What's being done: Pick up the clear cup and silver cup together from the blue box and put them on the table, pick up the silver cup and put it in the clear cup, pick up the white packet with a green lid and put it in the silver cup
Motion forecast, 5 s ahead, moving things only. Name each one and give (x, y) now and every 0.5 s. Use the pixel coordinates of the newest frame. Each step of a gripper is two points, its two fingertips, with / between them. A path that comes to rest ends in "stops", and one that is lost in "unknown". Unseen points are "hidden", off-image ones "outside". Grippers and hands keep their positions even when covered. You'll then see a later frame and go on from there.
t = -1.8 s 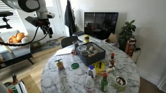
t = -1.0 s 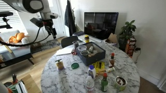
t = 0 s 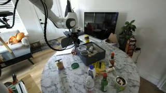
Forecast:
clear plastic cup: (82, 51) (82, 51) (82, 51) (82, 51) (82, 51) (82, 51) (83, 47) (83, 44) (75, 41) (70, 41) (67, 43)
silver cup: (85, 56) (85, 56) (85, 56) (85, 56) (85, 56) (85, 56) (85, 53) (86, 49) (78, 45) (73, 44) (71, 46)
gripper: (78, 47)/(75, 44) (80, 48)/(77, 45) (82, 52)/(81, 48) (84, 52)/(83, 50) (85, 53)/(84, 50) (85, 53)/(85, 51) (85, 52)/(85, 51) (86, 47)/(86, 46) (80, 40)/(80, 39) (71, 41)/(71, 41) (69, 42)/(69, 42)

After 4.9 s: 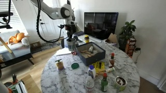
clear plastic cup: (67, 42) (66, 47) (64, 52) (63, 53) stops
silver cup: (71, 45) (69, 50) (67, 54) (67, 56) (67, 56) (67, 56) (67, 56) (67, 56) (67, 56) (67, 57) (68, 54)
gripper: (71, 42)/(70, 41) (65, 47)/(65, 47) (66, 52)/(66, 52) (66, 54)/(66, 53) (67, 53)/(65, 51) (68, 49)/(65, 47) (73, 50)/(69, 48) (73, 56)/(68, 53) (71, 58)/(67, 56) (70, 59)/(69, 58) (71, 56)/(70, 56)

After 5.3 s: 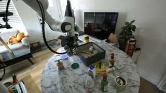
silver cup: (69, 51) (64, 44) (62, 44) (62, 49) (63, 53) stops
white packet with green lid: (60, 65) (60, 65) (60, 65) (60, 65) (60, 65) (60, 65) (60, 65) (60, 65) (60, 61) (60, 57) (58, 45)
gripper: (71, 51)/(71, 51) (66, 42)/(65, 41) (62, 44)/(62, 43) (64, 46)/(64, 46) (66, 47)/(64, 45) (65, 54)/(61, 52) (63, 61)/(59, 58) (60, 63)/(58, 60) (59, 63)/(58, 62) (59, 56)/(58, 55) (56, 39)/(55, 39)

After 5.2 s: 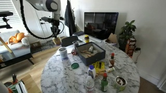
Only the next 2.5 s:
white packet with green lid: (57, 41) (59, 45) (62, 46) (62, 48) (63, 51) (63, 52)
gripper: (56, 38)/(55, 37) (59, 42)/(57, 42) (62, 44)/(61, 43) (63, 43)/(60, 41) (64, 36)/(60, 34) unknown

